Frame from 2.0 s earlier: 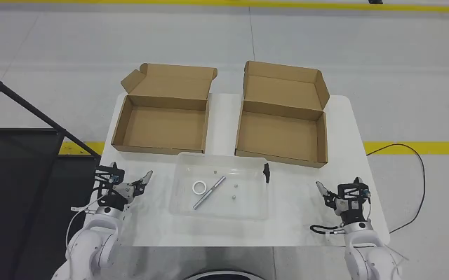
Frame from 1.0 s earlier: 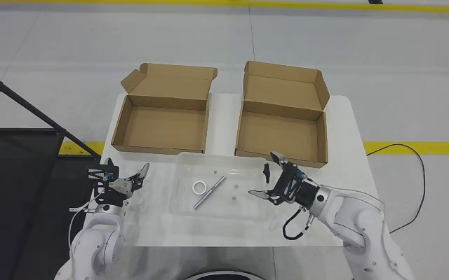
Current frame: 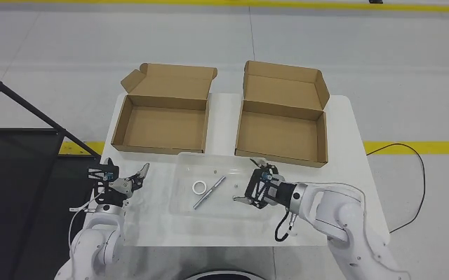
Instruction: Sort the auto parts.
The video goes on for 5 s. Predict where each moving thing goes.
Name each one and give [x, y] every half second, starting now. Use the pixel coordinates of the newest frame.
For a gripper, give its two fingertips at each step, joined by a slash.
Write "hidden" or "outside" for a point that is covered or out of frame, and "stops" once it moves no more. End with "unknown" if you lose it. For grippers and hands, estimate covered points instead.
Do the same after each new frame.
small silver bolt: [236, 186] hidden hidden hidden hidden hidden hidden hidden hidden hidden [268, 127]
robot's right gripper: [234, 201]/[253, 156] [231, 192]/[239, 172] [231, 191]/[237, 173] [233, 181]/[233, 180] [234, 153]/[234, 152] [237, 147]/[237, 147] [257, 116]/[257, 115] [269, 122]/[269, 122] [261, 126]/[274, 118] [251, 121]/[278, 98] [232, 171]/[249, 127]

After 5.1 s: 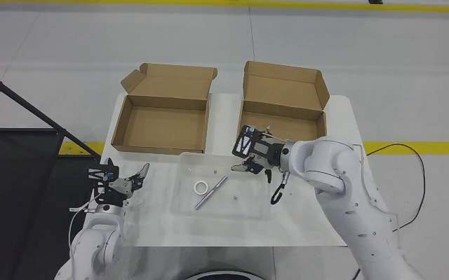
robot's right gripper: [231, 170]/[249, 127] [225, 200]/[229, 154] [228, 199]/[229, 183] [233, 203]/[234, 190] [233, 195]/[233, 195] [228, 168]/[228, 168] [232, 159]/[232, 159] [233, 153]/[233, 153] [229, 147]/[229, 146] [232, 146]/[232, 145] [235, 146]/[235, 145]

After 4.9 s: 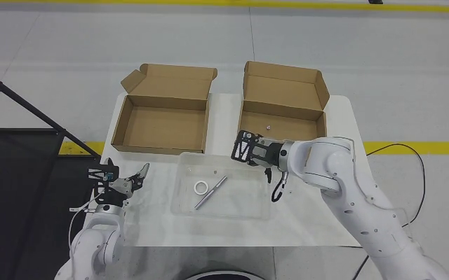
robot's left gripper: [106, 160]/[151, 165] [106, 160]/[151, 165] [106, 160]/[151, 165] [106, 160]/[151, 165] [106, 160]/[151, 165] [106, 160]/[151, 165] [106, 160]/[151, 165] [106, 160]/[151, 165] [115, 143]/[160, 159] [161, 152]/[188, 197] [172, 158]/[195, 204]
robot's right gripper: [235, 146]/[235, 145] [235, 144]/[236, 143] [253, 129]/[254, 129] [269, 130]/[269, 129] [277, 133]/[277, 132] [274, 135]/[274, 135] [269, 139]/[273, 134] [261, 140]/[279, 115] [259, 161]/[275, 117] [275, 176]/[293, 130] [275, 176]/[293, 130]

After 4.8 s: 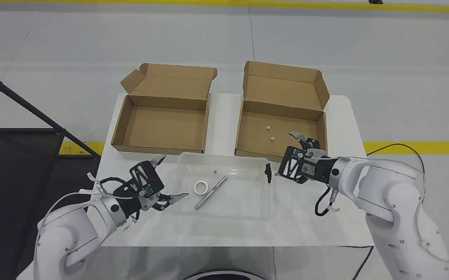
threaded metal rod: [211, 192] [211, 192] [211, 192] [211, 192] [211, 192] [211, 192] [212, 194] [212, 197] [213, 199] [217, 192] [220, 182]
robot's left gripper: [161, 152]/[188, 197] [191, 163]/[210, 209] [205, 168]/[221, 211] [207, 170]/[223, 211] [214, 171]/[228, 203] [214, 178]/[226, 199] [215, 179]/[226, 196] [216, 183]/[225, 197] [215, 191]/[221, 199] [221, 190]/[223, 192] [223, 170]/[225, 172]

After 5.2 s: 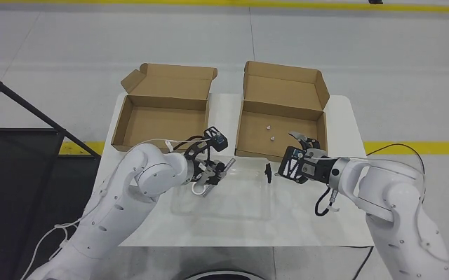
threaded metal rod: [219, 178] [219, 150] [207, 127] [192, 116] [178, 117] [171, 124] [167, 131] [166, 135] hidden hidden [166, 135]
robot's left gripper: [223, 171]/[225, 173] [222, 142]/[224, 143] [208, 119]/[210, 120] [187, 104]/[189, 106] [185, 109]/[187, 111] [165, 116]/[166, 117] [167, 127]/[168, 129] [163, 116]/[176, 132] [180, 104]/[199, 130] [201, 130]/[215, 170] [208, 143]/[219, 186]

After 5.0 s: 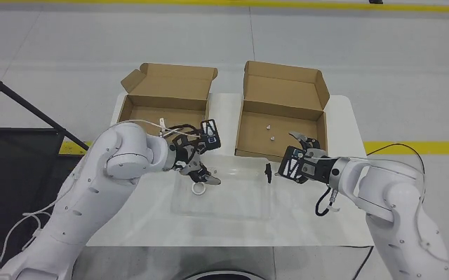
silver metal ring: [199, 188] [199, 188] [199, 188] [199, 188] [203, 188] [228, 175] [209, 137] [181, 128] [181, 133] stops
robot's left gripper: [208, 143]/[219, 186] [203, 163]/[208, 193] [200, 170]/[203, 189] [199, 171]/[202, 188] [203, 181]/[203, 182] [230, 168]/[230, 168] [221, 132]/[222, 133] [174, 125]/[174, 125] [180, 129]/[184, 132] [172, 112]/[200, 131] [148, 108]/[187, 130]
robot's right gripper: [275, 176]/[293, 130] [275, 176]/[293, 130] [275, 176]/[293, 130] [275, 176]/[293, 130] [275, 176]/[293, 130] [275, 176]/[293, 130] [275, 176]/[293, 130] [275, 176]/[293, 130] [275, 176]/[293, 130] [277, 169]/[301, 127] [297, 147]/[336, 120]

